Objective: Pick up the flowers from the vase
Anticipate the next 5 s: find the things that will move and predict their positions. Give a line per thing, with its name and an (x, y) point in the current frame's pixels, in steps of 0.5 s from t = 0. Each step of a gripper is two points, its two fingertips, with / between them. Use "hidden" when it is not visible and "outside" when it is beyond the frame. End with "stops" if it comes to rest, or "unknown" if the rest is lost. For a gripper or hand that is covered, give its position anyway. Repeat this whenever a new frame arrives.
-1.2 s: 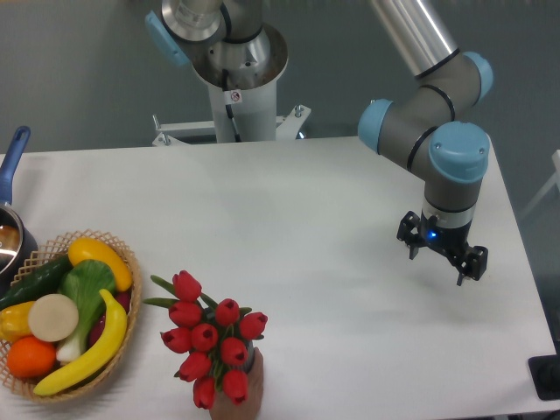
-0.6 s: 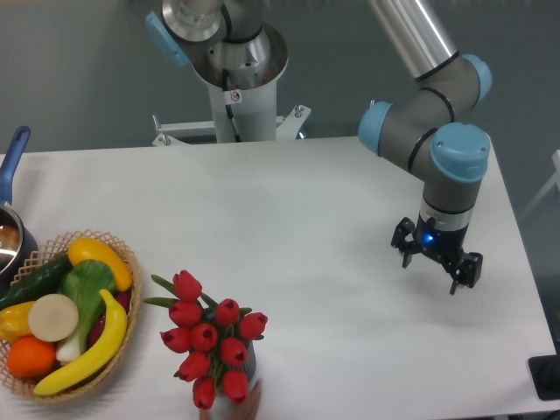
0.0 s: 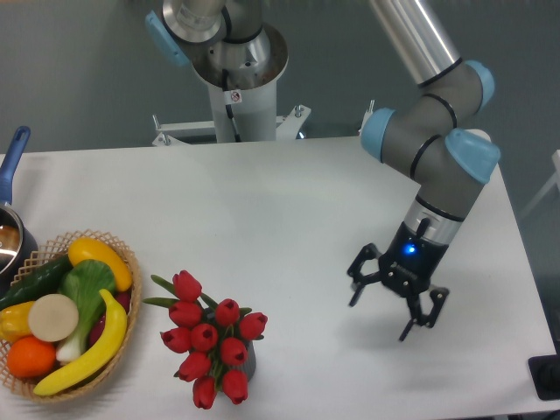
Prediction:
bouquet of red tulips: (210, 339) (210, 339) (210, 339) (200, 337) (191, 335) (191, 326) (205, 308) (222, 285) (255, 257) (321, 240) (372, 290)
gripper: (403, 333)/(356, 302) (342, 364)/(295, 324) (305, 362)/(259, 318) (262, 346)/(220, 300) (221, 347)/(189, 307) (204, 325)/(204, 325) (213, 301)/(213, 301) (228, 283)/(228, 283) (249, 262)/(249, 262) (311, 239)/(311, 239) (387, 295)/(387, 295)

